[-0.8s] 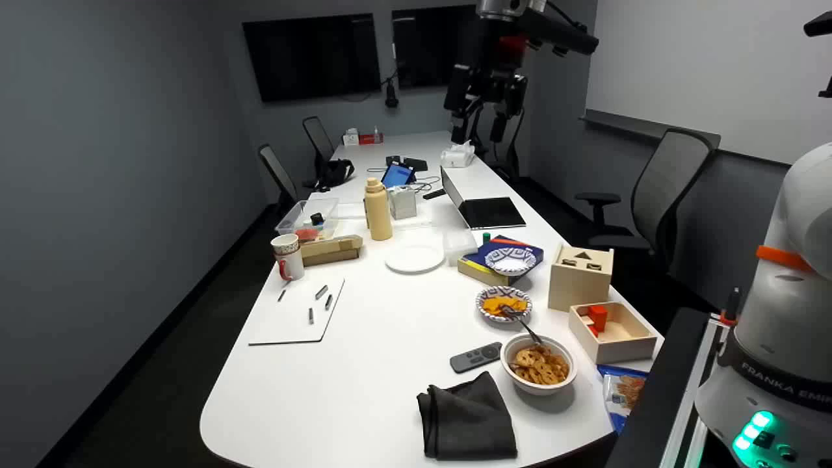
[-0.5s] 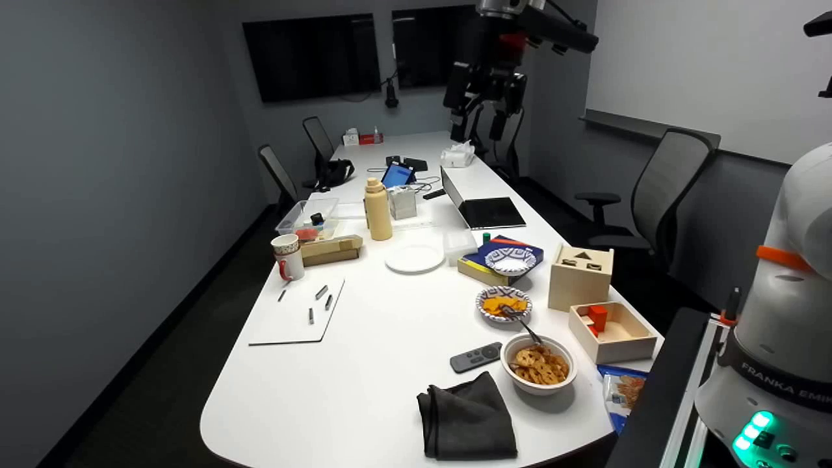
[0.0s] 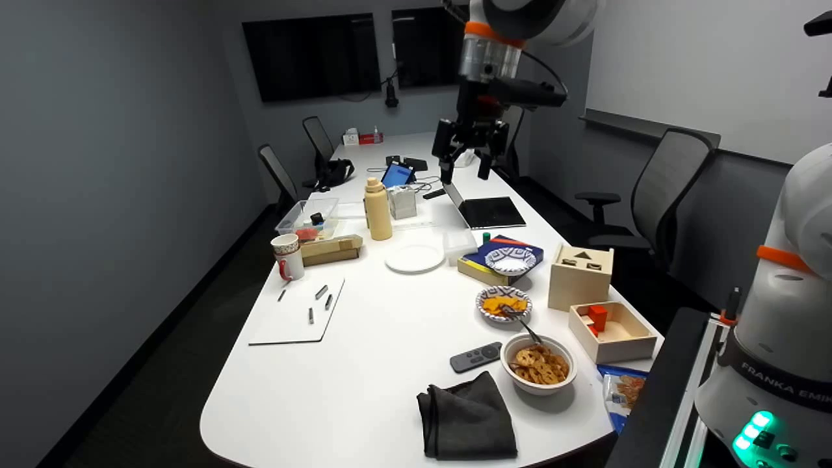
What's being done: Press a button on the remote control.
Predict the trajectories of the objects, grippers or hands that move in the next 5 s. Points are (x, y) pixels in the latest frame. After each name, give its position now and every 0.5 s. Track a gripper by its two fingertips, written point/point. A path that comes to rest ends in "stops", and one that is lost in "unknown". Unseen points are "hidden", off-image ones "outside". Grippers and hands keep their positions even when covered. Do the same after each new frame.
gripper: (482, 178)/(448, 183) (476, 237)/(444, 243) (480, 289)/(446, 292) (474, 319)/(455, 319) (469, 330)/(469, 330) (477, 336)/(476, 336) (482, 342)/(481, 342) (485, 345)/(484, 345) (489, 348)/(489, 348) stops

